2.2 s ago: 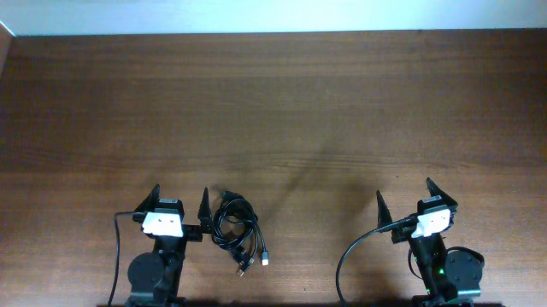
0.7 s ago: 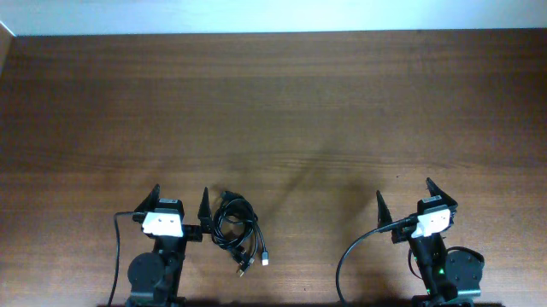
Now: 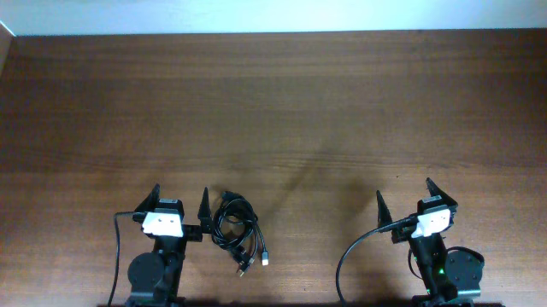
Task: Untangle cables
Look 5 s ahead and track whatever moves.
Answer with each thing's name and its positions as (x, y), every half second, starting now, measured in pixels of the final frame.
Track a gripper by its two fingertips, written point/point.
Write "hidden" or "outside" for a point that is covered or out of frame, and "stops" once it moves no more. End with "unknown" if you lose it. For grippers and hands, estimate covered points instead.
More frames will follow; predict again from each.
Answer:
tangled black cable bundle: (238, 228) (238, 228) (238, 228) (238, 228) (238, 228) (237, 229) (237, 230) (237, 228) (238, 215) (252, 217) (263, 235)
robot's left gripper: (159, 186)/(205, 188) (159, 186)/(204, 188) (161, 196)/(207, 201) (174, 207)/(219, 216) (195, 219)/(235, 226) (195, 218)/(235, 226) (194, 216)/(233, 224) (198, 215)/(236, 223) (220, 206)/(222, 207) (245, 198)/(247, 200) (268, 219)/(269, 221)

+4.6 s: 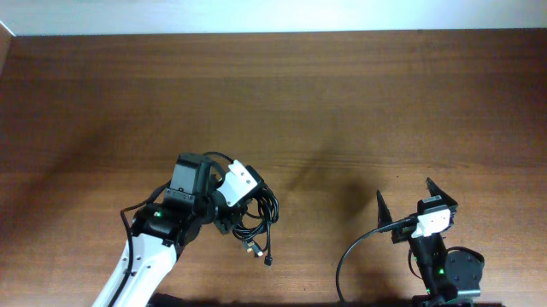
tangled black cable bundle: (256, 217) (265, 239) (269, 246) (283, 216) (305, 212) (312, 211) (315, 209) (317, 203) (318, 200) stops
robot's left gripper: (247, 197)/(248, 199) (270, 223)/(270, 226) (278, 228)/(278, 230) (286, 199)/(286, 202) (312, 197)/(313, 200) (316, 191)/(316, 194) (317, 186)/(317, 189) (319, 177)/(320, 180) stops
robot's right gripper: (380, 191)/(425, 180) (374, 192)/(409, 184) (342, 199)/(365, 186) (332, 202)/(328, 190) (331, 195)/(329, 192) (331, 195)/(330, 192) (331, 195)/(330, 193) (333, 189)/(333, 189) (333, 189)/(333, 189) stops

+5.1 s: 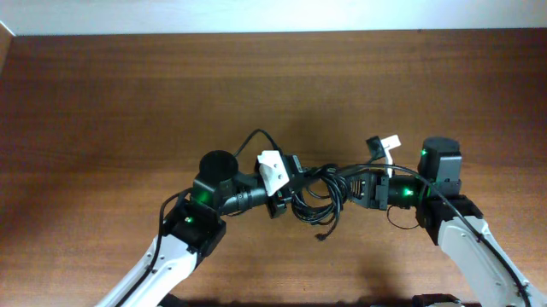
tangled black cable bundle: (320, 196) (314, 208) (319, 214) (327, 216) (328, 215) (329, 214) (330, 213) (327, 207) (320, 191) (315, 186) (314, 187)
robot's left gripper: (317, 173)/(318, 176) (306, 189)/(307, 192) (301, 195)/(302, 198) (319, 190)/(320, 193) (320, 186)/(322, 189) (323, 188)/(324, 191) (323, 188)/(324, 190) (320, 182)/(321, 184) (313, 166)/(314, 168) (314, 158)/(315, 160) (316, 158)/(317, 159)
robot's right gripper: (331, 186)/(332, 184) (332, 187)/(330, 182) (334, 190)/(330, 183) (333, 188)/(329, 182) (332, 185)/(330, 180) (331, 182)/(330, 181) (331, 182)/(330, 181) (330, 180)/(330, 179) (329, 172)/(329, 172) stops

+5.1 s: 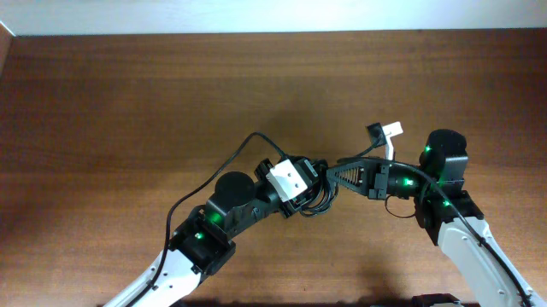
tangled black cable bundle: (314, 188) (309, 187) (304, 187) (301, 188) (299, 190) (296, 192) (301, 189) (307, 184) (312, 182) (315, 181) (317, 181)
robot's left gripper: (316, 160)/(317, 161) (304, 152)/(305, 152) (305, 153)/(305, 153) (311, 160)/(311, 161) (317, 156)/(317, 156) (305, 161)/(306, 161) (298, 160)/(298, 160) (302, 154)/(302, 154) (305, 160)/(305, 160) (293, 162)/(294, 162) (321, 159)/(321, 159)
robot's right gripper: (329, 172)/(329, 172) (333, 165)/(334, 165) (331, 165)/(341, 167) (331, 166)/(340, 167) (324, 171)/(332, 171) (324, 170)/(333, 171) (324, 170)/(333, 171) (324, 170)/(332, 171) (321, 175)/(325, 169) (340, 178)/(339, 173) (340, 180)/(339, 175)

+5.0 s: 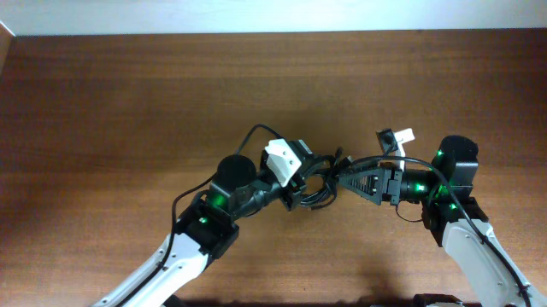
tangled black cable bundle: (317, 181) (325, 174) (333, 173) (339, 177) (331, 187) (324, 176) (304, 157) (290, 147) (282, 146) (276, 147) (297, 150)
robot's left gripper: (321, 159)/(321, 159) (336, 165)/(336, 165) (337, 163)/(337, 163) (341, 163)/(341, 163) (324, 178)/(324, 178) (315, 159)/(315, 159) (281, 130)/(281, 130) (262, 125)/(262, 125) (246, 123)/(246, 123) (243, 123)/(243, 123) (259, 123)/(259, 123)
robot's right gripper: (340, 180)/(339, 175) (340, 180)/(339, 173) (341, 174)/(341, 163) (335, 173)/(335, 173) (338, 175)/(338, 175) (345, 166)/(345, 166) (358, 161)/(356, 162) (361, 169)/(353, 163) (365, 124)/(362, 141) (381, 143)/(404, 162) (383, 177)/(413, 184)

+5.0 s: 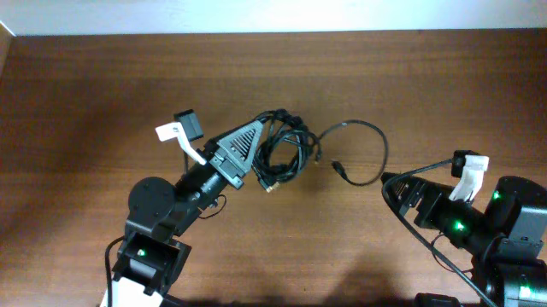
tangled black cable bundle: (297, 150) (325, 178) (340, 198) (352, 213) (349, 211) (353, 209) (357, 202) (365, 188) stops
robot's left gripper: (259, 123)/(259, 123) (307, 146)/(307, 146) (316, 158)/(316, 158) (348, 184)/(348, 184) (326, 167)/(326, 167) (324, 164)/(324, 168) (324, 188)/(308, 234) (306, 172)/(295, 212) (326, 181)/(315, 218) (331, 169)/(326, 195) (346, 188)/(346, 189)
robot's right gripper: (383, 177)/(413, 184) (363, 206)/(384, 205) (356, 237)/(377, 199) (364, 219)/(369, 209) (369, 212)/(369, 212) (368, 214)/(368, 213) (373, 203)/(373, 203) (382, 188)/(382, 188) (378, 189)/(378, 189) (375, 192)/(375, 192) (373, 194)/(374, 193)

